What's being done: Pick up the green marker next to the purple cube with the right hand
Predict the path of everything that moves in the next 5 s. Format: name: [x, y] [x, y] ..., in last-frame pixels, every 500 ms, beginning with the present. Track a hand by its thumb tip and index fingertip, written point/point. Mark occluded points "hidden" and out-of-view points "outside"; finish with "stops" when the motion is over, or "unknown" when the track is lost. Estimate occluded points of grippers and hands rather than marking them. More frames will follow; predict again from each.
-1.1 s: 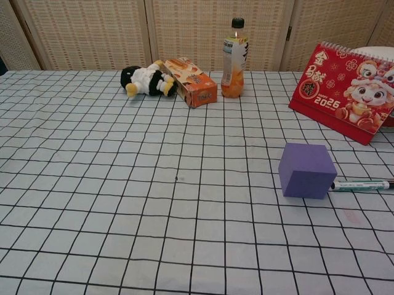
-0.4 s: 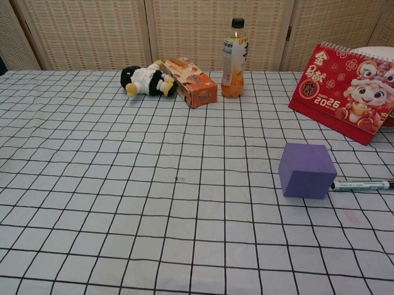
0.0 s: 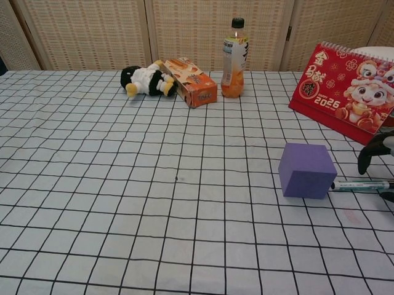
green and white marker: [371, 185] [371, 185] [376, 191] [384, 195] [387, 194] [393, 163] [358, 165] [326, 161] [281, 162] [259, 172] [242, 176]
purple cube: [307, 170] [307, 170] [307, 170] [307, 170] [307, 170] [307, 170] [300, 171] [268, 171] [222, 177] [200, 185] [182, 186]
silver robot hand with black fingers: [380, 195]/[361, 173] [369, 195]/[356, 177] [366, 197]/[362, 185] [373, 202]/[371, 191] [378, 201]/[377, 189] [389, 170]/[388, 157] [349, 173]/[345, 161] [313, 169]/[309, 158] [268, 172]/[264, 160] [250, 183]/[246, 170] [234, 185]/[230, 173]

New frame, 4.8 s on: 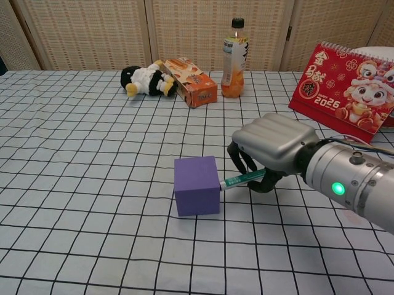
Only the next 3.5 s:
green and white marker: [257, 175] [225, 175] [182, 170] [156, 172] [229, 160] [292, 163] [300, 179] [306, 189]
purple cube: [197, 186] [165, 185] [124, 182] [87, 185] [84, 185] stops
silver robot hand with black fingers: [249, 184]/[244, 173] [217, 185]/[212, 173] [175, 178]/[172, 167] [149, 180]/[146, 169] [220, 170]/[217, 158] [280, 170]/[276, 159] outside outside

